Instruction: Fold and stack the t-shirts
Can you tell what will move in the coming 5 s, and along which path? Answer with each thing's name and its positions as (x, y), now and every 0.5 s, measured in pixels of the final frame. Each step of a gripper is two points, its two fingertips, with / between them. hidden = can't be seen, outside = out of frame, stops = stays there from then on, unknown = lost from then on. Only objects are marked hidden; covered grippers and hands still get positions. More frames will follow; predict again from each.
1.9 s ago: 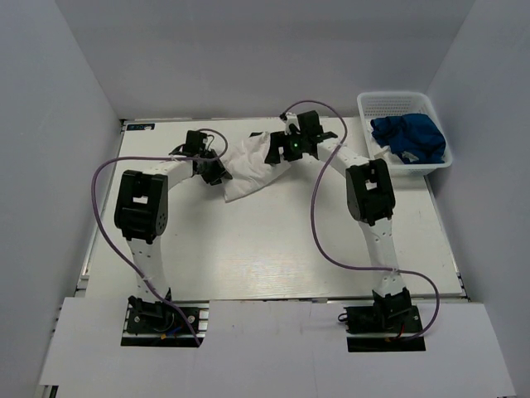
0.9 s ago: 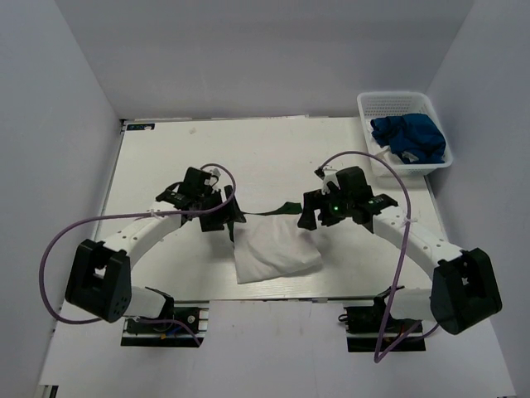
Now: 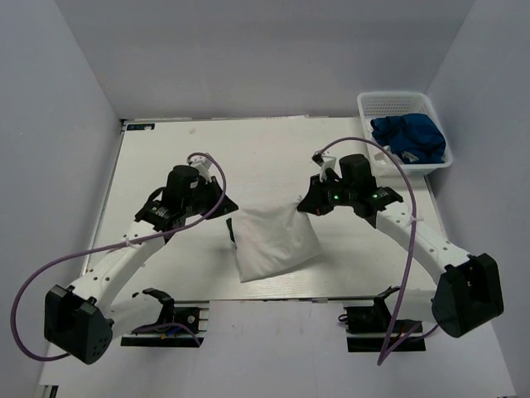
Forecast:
white t-shirt with green trim: (274, 240) (276, 240) (276, 240) (276, 236) (270, 231) (265, 225) (262, 220) (263, 217) stops
robot's left gripper: (237, 207)/(237, 207) (230, 221)/(238, 218) (235, 223)/(241, 220) (241, 213)/(241, 213) (228, 220)/(228, 220) (221, 211)/(221, 211) (204, 198)/(226, 185) (229, 205)/(252, 196) (221, 201)/(244, 193) (216, 171)/(240, 163) (245, 219)/(265, 214)
robot's right gripper: (298, 207)/(298, 207) (295, 207)/(295, 207) (296, 205)/(296, 205) (297, 203)/(297, 203) (297, 198)/(297, 198) (288, 193)/(288, 193) (280, 177)/(300, 174) (280, 218)/(292, 210) (272, 216)/(282, 210) (274, 190)/(288, 182) (266, 194)/(279, 192)

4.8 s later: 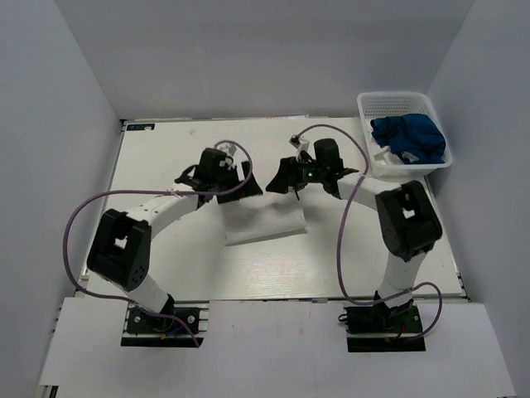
white t-shirt with green trim: (263, 215) (263, 215) (263, 212) (263, 211) (262, 210) (262, 210) (233, 179) (183, 155) (171, 150) (165, 149) (162, 147)
robot's left gripper: (241, 197)/(262, 192) (244, 217)/(264, 211) (242, 193)/(263, 189) (238, 195)/(259, 190) (218, 191)/(243, 187) (228, 214)/(234, 213) (204, 179)/(208, 179) (148, 156)/(152, 156) (131, 142)/(141, 143) (123, 137)/(147, 134) (157, 143)/(181, 133)
robot's right gripper: (266, 188)/(279, 183) (268, 190)/(281, 188) (273, 203)/(283, 194) (276, 217)/(286, 211) (293, 186)/(311, 176) (301, 191)/(322, 185) (300, 186)/(322, 180) (294, 164)/(316, 158) (290, 164)/(311, 158) (294, 171)/(315, 164) (306, 191)/(328, 185)

